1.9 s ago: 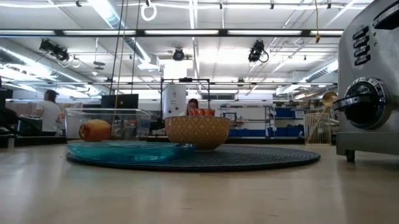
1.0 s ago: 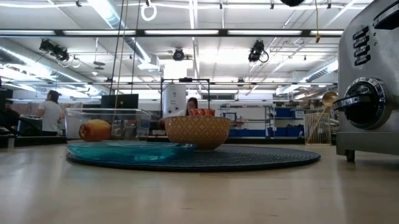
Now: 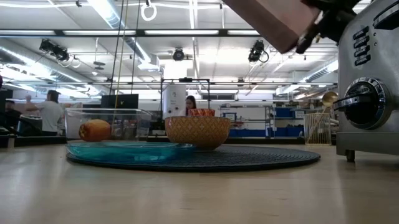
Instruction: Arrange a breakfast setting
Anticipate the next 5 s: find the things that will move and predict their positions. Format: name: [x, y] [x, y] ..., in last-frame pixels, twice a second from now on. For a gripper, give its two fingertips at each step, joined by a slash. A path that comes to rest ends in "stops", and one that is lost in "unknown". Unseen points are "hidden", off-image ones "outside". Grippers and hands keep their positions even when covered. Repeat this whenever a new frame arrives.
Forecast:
pink cereal box: [265, 3] [267, 16] [269, 26] [264, 41] [260, 54] [260, 60] [260, 65] [261, 61] [256, 59] [252, 59] [248, 59]
robot's left gripper: outside outside [164, 17]/[172, 2] [164, 16]/[170, 2] [155, 26]/[160, 14] [149, 32]/[153, 21] stops
robot's right gripper: outside/[286, 10] [303, 16]/[292, 31] [307, 24]/[297, 37] [299, 36]/[291, 48] [291, 45]/[284, 57] [287, 45]/[280, 57] [288, 45]/[282, 57] [289, 39]/[282, 50] [285, 36]/[277, 46] [280, 28]/[272, 38] [277, 27]/[269, 36]

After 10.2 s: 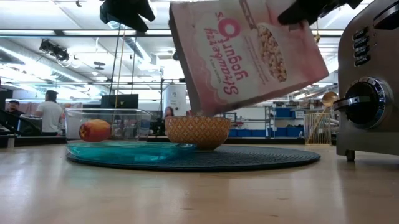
pink cereal box: [244, 51] [244, 59] [241, 60] [239, 57] [239, 54] [241, 56] [241, 55] [242, 54] [244, 51] [246, 49] [236, 54]
robot's right gripper: [276, 19]/[268, 29] [272, 23]/[265, 33] [266, 23]/[259, 32] [265, 18]/[258, 27] [267, 17]/[260, 27] [268, 18]/[261, 27] [268, 17]/[261, 27] [269, 17]/[261, 27] [270, 20]/[263, 29] [273, 10]/[265, 21] [263, 16]/[256, 26]

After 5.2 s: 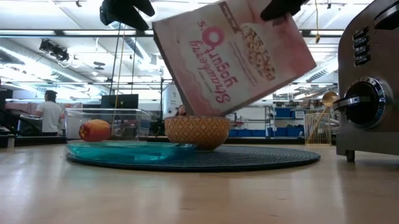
pink cereal box: [232, 57] [238, 53] [248, 54] [247, 55] [247, 50] [251, 48] [256, 53] [263, 55] [269, 38] [271, 19] hidden
robot's left gripper: [148, 30]/[153, 14] [148, 30]/[153, 14] [149, 30]/[153, 14] [151, 28]/[155, 11] [149, 21]/[153, 3] outside outside outside outside outside outside
robot's right gripper: [259, 16]/[253, 25] [268, 12]/[260, 22] [272, 10]/[265, 20] [272, 17]/[266, 25] [271, 15]/[265, 24] [279, 11]/[272, 23] [288, 23]/[280, 34] [297, 34]/[290, 45] [307, 19]/[299, 32] outside/[309, 2] outside

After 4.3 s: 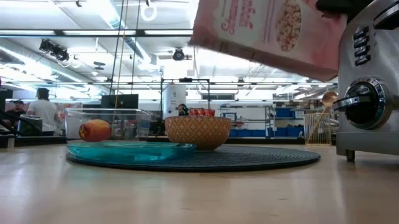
black slotted spatula: hidden hidden hidden hidden hidden hidden hidden hidden hidden [2, 19] [5, 37]
robot's right gripper: [314, 4]/[305, 18] outside outside outside outside outside outside outside outside outside outside

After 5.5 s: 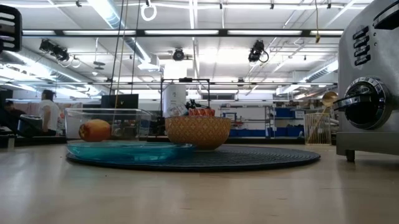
black slotted spatula: [7, 28] [8, 49] [8, 61] [6, 51] [4, 27] hidden hidden hidden hidden hidden hidden

